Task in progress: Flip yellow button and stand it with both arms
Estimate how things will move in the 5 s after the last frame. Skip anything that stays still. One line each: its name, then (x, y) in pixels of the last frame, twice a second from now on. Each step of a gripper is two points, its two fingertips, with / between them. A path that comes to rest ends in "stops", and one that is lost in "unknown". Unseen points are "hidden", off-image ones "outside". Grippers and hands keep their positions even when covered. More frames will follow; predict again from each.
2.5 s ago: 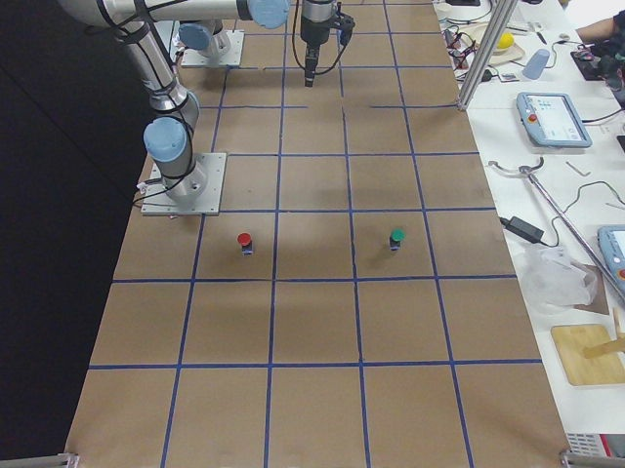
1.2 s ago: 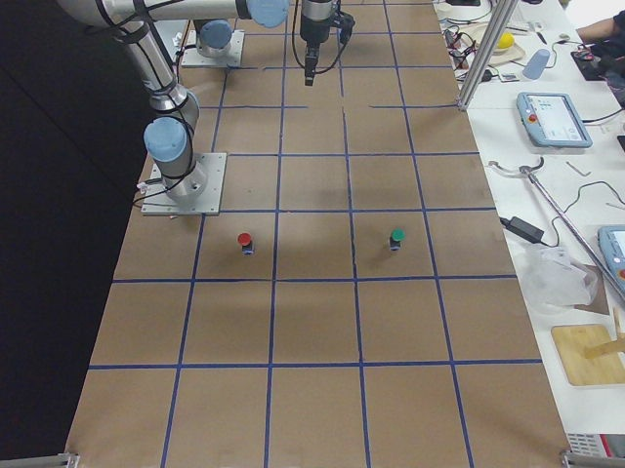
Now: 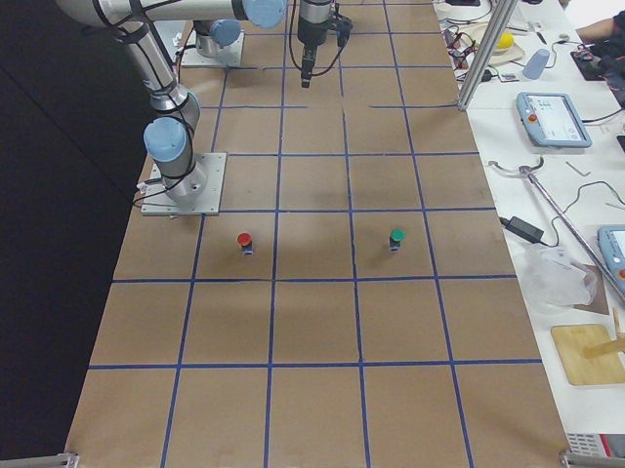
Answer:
robot's left gripper: (319, 6)/(326, 15) (320, 10)/(325, 17) (321, 12)/(324, 15) (326, 19)/(329, 20) (332, 34)/(336, 30) (338, 43)/(343, 35) (337, 30)/(342, 20) stops
robot's right gripper: (309, 68)/(305, 87) (309, 68)/(305, 87) (309, 68)/(305, 87) (308, 68)/(304, 87) (317, 58)/(304, 79) (330, 40)/(309, 61) (342, 33)/(320, 54) (349, 25)/(326, 46) (352, 15)/(329, 38) (355, 17)/(332, 37) (355, 17)/(335, 34)

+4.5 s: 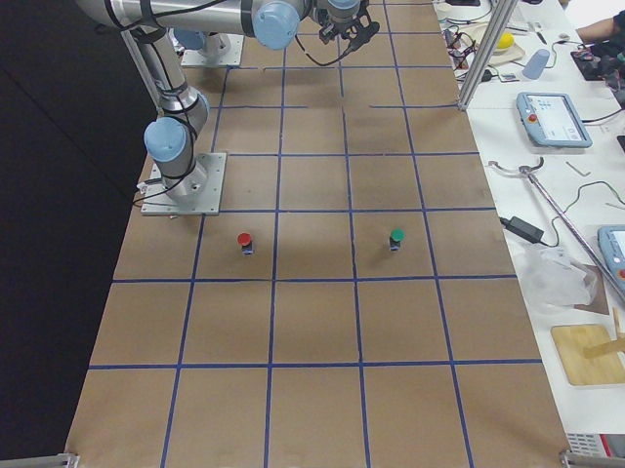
yellow push button: hidden hidden hidden hidden hidden hidden hidden (318, 166) (311, 208) hidden hidden
robot's left gripper: (337, 27)/(341, 17) (337, 28)/(342, 18) (337, 28)/(341, 18) (336, 29)/(343, 14) (332, 31)/(345, 1) (339, 27)/(350, 4) (341, 10)/(351, 4) outside outside stops
robot's right gripper: (355, 17)/(332, 37) (355, 18)/(335, 34) (352, 21)/(337, 33) (351, 21)/(339, 30) (354, 24)/(343, 34) (352, 57)/(344, 69) (335, 97)/(335, 109) (324, 157)/(330, 169) (310, 198)/(319, 207) (309, 220)/(319, 229) (310, 225)/(320, 233)

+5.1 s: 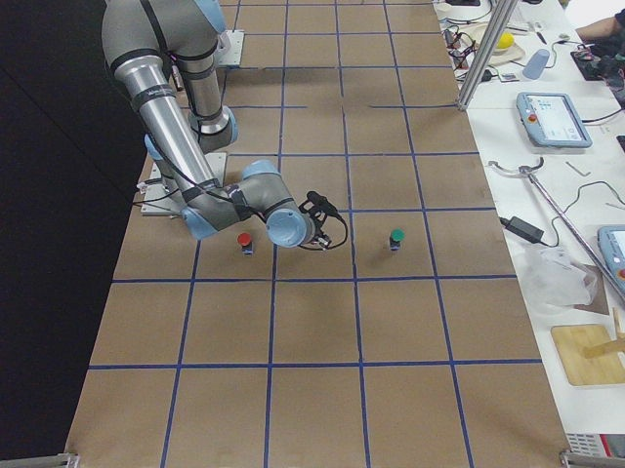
robot's right gripper: (311, 225)/(321, 233) (312, 228)/(323, 236) (313, 231)/(324, 239) (312, 229)/(325, 239) (308, 223)/(330, 243) (313, 192)/(328, 218) (308, 120)/(308, 148) (311, 71)/(301, 94) (320, 64)/(312, 84) (317, 64)/(310, 83) (311, 66)/(304, 84)

